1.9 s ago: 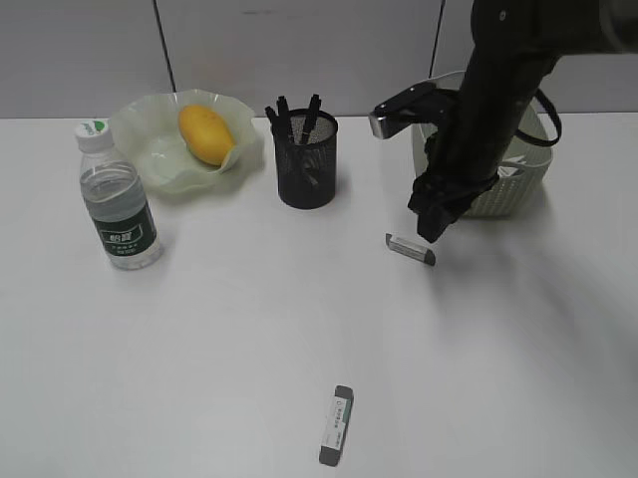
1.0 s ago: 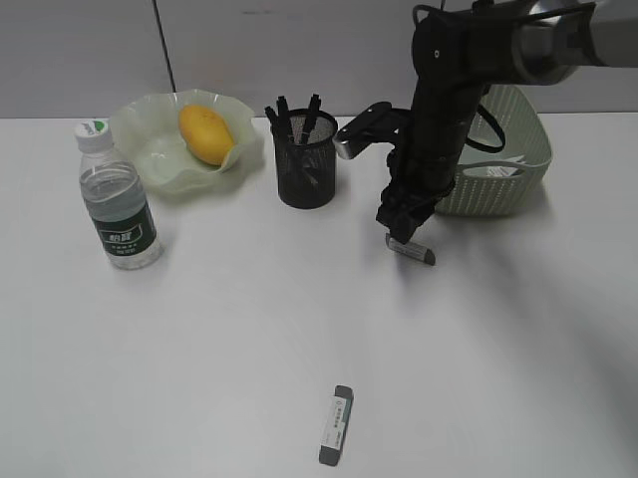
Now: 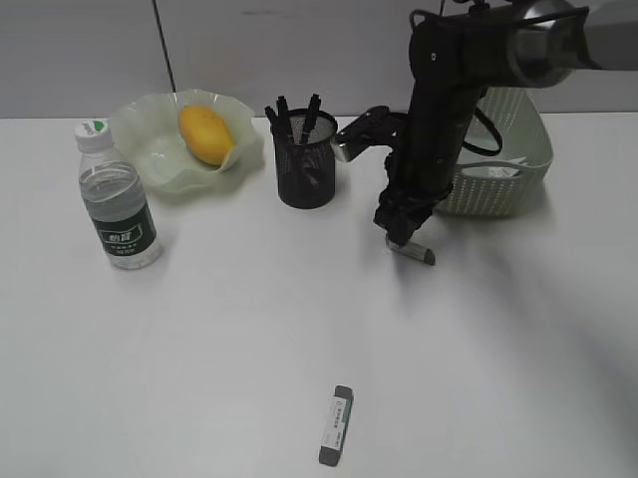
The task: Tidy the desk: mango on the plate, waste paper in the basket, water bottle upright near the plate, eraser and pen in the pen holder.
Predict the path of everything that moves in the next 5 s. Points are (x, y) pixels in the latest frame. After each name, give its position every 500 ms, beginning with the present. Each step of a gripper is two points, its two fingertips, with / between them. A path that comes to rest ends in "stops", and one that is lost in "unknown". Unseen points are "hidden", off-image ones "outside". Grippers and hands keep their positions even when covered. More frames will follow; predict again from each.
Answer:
grey eraser with white sleeve: (411, 249) (411, 249) (411, 249) (411, 249) (411, 249) (411, 249) (378, 192) (315, 90) (305, 112) (311, 167) (312, 172)
robot's right gripper: (397, 237)/(410, 222) (383, 206)/(396, 190) (396, 242)/(405, 223) (397, 257)/(405, 238) (399, 251)/(406, 232) (396, 257)/(403, 239) (386, 210)/(390, 204) (292, 50)/(299, 47) (293, 94)/(300, 91) (286, 111)/(307, 101) (276, 64)/(314, 49)

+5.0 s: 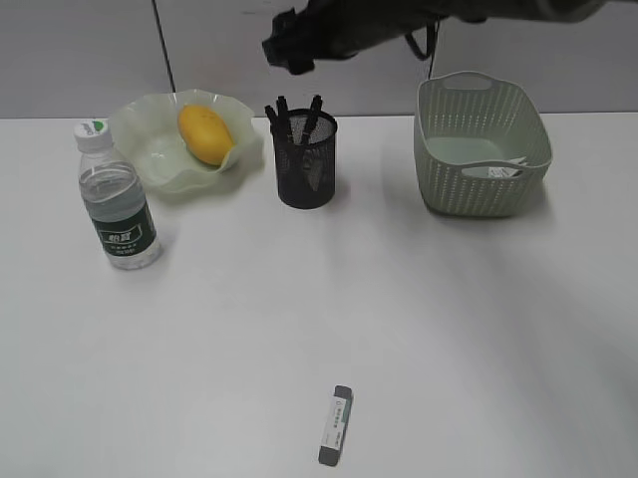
robot's left gripper: outside outside outside outside (156, 263)/(203, 282) (269, 359)/(313, 363) (316, 379)/(358, 383) (318, 391)/(359, 400) (304, 403)/(361, 416) (307, 415)/(363, 428) (309, 421)/(360, 432)
robot's right gripper: (276, 56)/(315, 40) (403, 104)/(439, 81) (612, 41)/outside outside outside stops

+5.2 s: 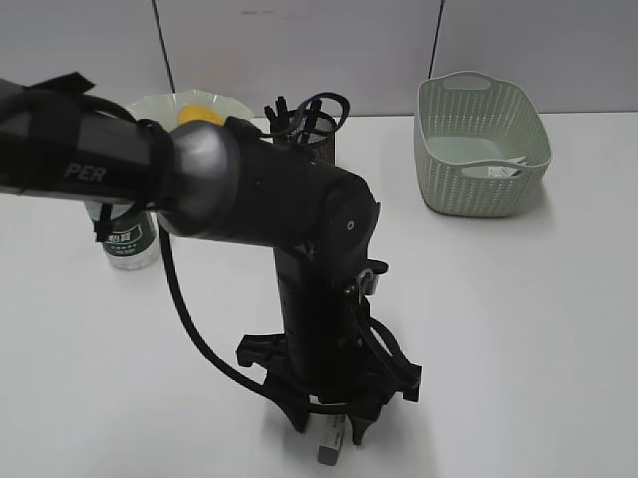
grey eraser with white sleeve: (336, 425) (330, 421) (325, 257) (318, 108) (305, 83) (297, 117) hidden (306, 180) stops
robot's left gripper: (311, 422)/(360, 433) (327, 428)/(343, 432) (315, 325)/(331, 327) (314, 86)/(327, 83) (307, 62)/(318, 62) (306, 110)/(316, 111) (294, 127)/(313, 130) (279, 46)/(318, 48) outside/(158, 1) outside outside

